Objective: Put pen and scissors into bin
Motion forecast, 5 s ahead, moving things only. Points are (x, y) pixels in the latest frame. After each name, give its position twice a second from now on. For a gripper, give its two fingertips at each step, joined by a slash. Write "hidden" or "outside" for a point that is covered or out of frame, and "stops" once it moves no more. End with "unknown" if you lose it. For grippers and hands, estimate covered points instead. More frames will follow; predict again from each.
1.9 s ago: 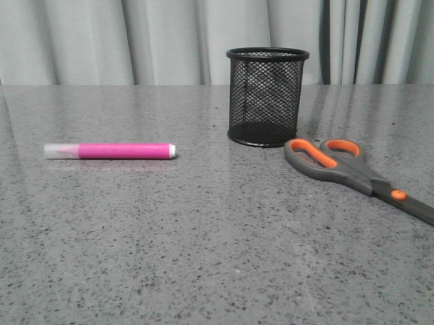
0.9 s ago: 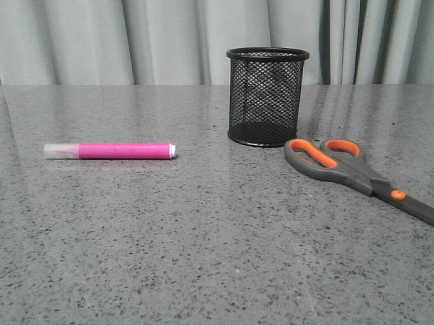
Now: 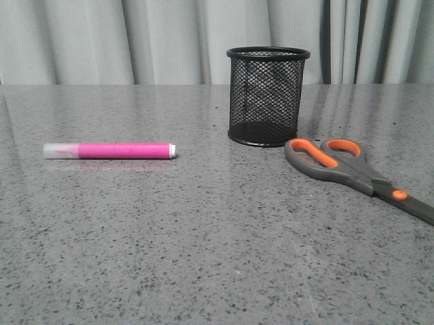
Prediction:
pink pen: (110, 151) (110, 151) (110, 151) (110, 151) (110, 151) (110, 151) (112, 138) (153, 104) (251, 45) (284, 55) (275, 79)
robot's left gripper: outside outside outside outside (73, 71)/(71, 84) (129, 138)/(124, 153) (131, 155)/(128, 162) (166, 35)/(167, 36) outside (316, 14)/(322, 14) outside

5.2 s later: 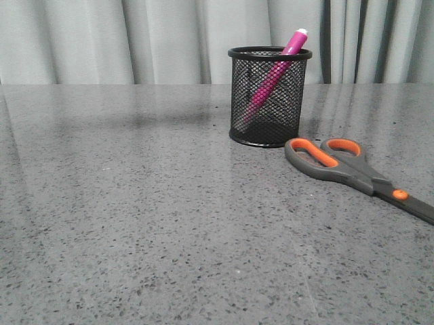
grey and orange scissors: (361, 177) (361, 177) (361, 177) (361, 177) (361, 177) (361, 177) (352, 176) (347, 71) (306, 5) (278, 13) (269, 28)
robot's right gripper: outside outside (416, 72)/outside (374, 113)/(409, 113) (346, 184)/(386, 169) (333, 187)/(373, 172) (341, 187)/(358, 180) (343, 38)/(361, 37) outside outside (254, 36)/(269, 36)

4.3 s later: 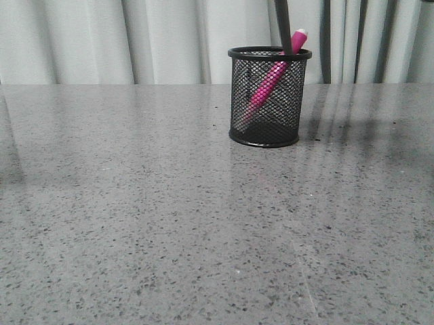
grey and orange scissors: (281, 7) (272, 22) (263, 37) (255, 50) stops
robot's right gripper: outside (255, 22)/(271, 22) (254, 36)/(269, 35) (250, 27)/(274, 26) outside outside outside stops

